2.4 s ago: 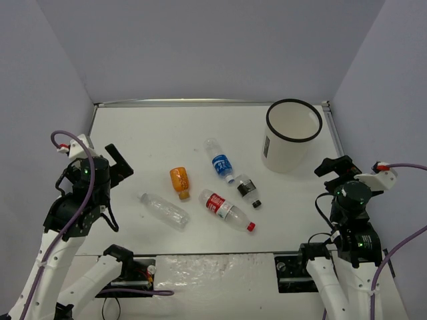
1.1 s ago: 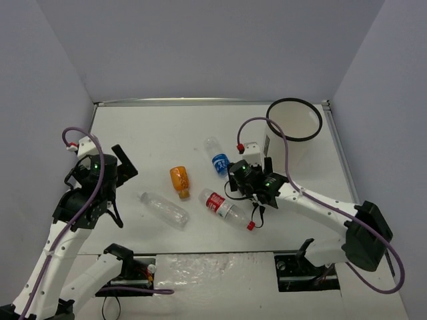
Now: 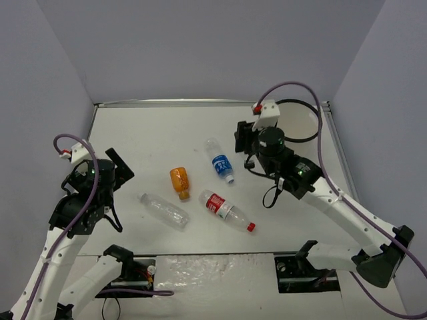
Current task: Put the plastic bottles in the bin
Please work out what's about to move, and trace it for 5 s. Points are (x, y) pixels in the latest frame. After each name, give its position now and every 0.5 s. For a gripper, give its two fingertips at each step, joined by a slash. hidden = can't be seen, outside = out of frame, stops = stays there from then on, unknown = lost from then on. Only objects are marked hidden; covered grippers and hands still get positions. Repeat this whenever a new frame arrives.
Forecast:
clear unlabelled bottle: (165, 210) (165, 210) (165, 210) (165, 210) (165, 205) (165, 196) (188, 191) (206, 167) (253, 124) (278, 127) (290, 129)
robot's left gripper: (99, 181)/(124, 166) (100, 190)/(123, 172) (116, 210)/(138, 193) (138, 207)/(156, 190) (147, 208)/(155, 200) (148, 185)/(157, 178) (181, 171)/(193, 169) (166, 168)/(191, 160) (137, 171)/(164, 161) (124, 175)/(151, 163) (121, 180)/(146, 167)
robot's right gripper: (238, 133)/(254, 130) (295, 88)/(311, 93) (295, 104)/(322, 116) (297, 143)/(320, 155) (288, 150)/(310, 161) (244, 170)/(261, 163) (185, 209)/(203, 191) (187, 195)/(198, 187) (285, 98)/(302, 101) (289, 112)/(304, 114) (289, 103)/(317, 107)

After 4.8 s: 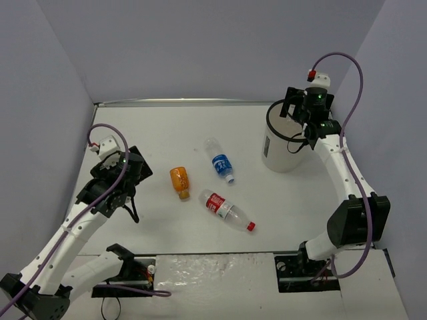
bottle with red label: (227, 210) (227, 210) (227, 210) (227, 209) (277, 151) (308, 105) (302, 95) hidden hidden hidden hidden
bottle with blue label: (220, 161) (220, 161) (220, 161) (220, 161) (220, 161) (220, 161) (220, 161) (220, 161) (220, 161) (220, 160) (224, 137)
robot's left gripper: (117, 180)/(142, 166) (127, 180)/(152, 169) (129, 180)/(154, 170) (127, 181)/(153, 171) (127, 181)/(152, 170) (131, 179)/(156, 170) (131, 179)/(156, 171) (128, 179)/(153, 169) stops
robot's right gripper: (286, 108)/(312, 113) (245, 142)/(270, 135) (207, 209)/(227, 195) (216, 208)/(225, 203) (250, 132)/(264, 131) (310, 74)/(325, 77) (290, 85)/(316, 89) (281, 80)/(311, 81) (214, 134)/(237, 125) (208, 159)/(226, 152) (213, 134)/(224, 131)

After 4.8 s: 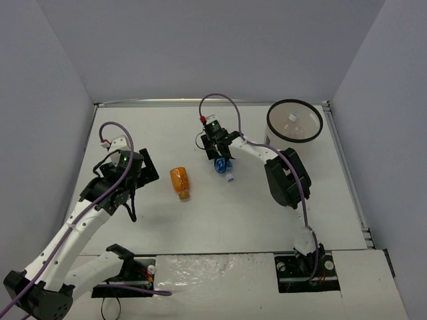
bottle with blue label: (220, 159) (240, 116) (308, 87) (296, 110) (286, 134) hidden hidden (282, 131) stops
orange bottle: (180, 183) (180, 183) (180, 183) (180, 183) (180, 183) (180, 183) (181, 182) (183, 181) (198, 152) (294, 86) (295, 118)
robot's right gripper: (213, 155)/(222, 151) (249, 78)/(263, 77) (308, 70)/(322, 73) (295, 95)/(307, 99) (285, 99)/(308, 106) (273, 76)/(302, 80) (186, 150)/(209, 142) (171, 182)/(191, 174) (182, 154)/(195, 150) (299, 69)/(316, 74) (296, 93)/(324, 101)

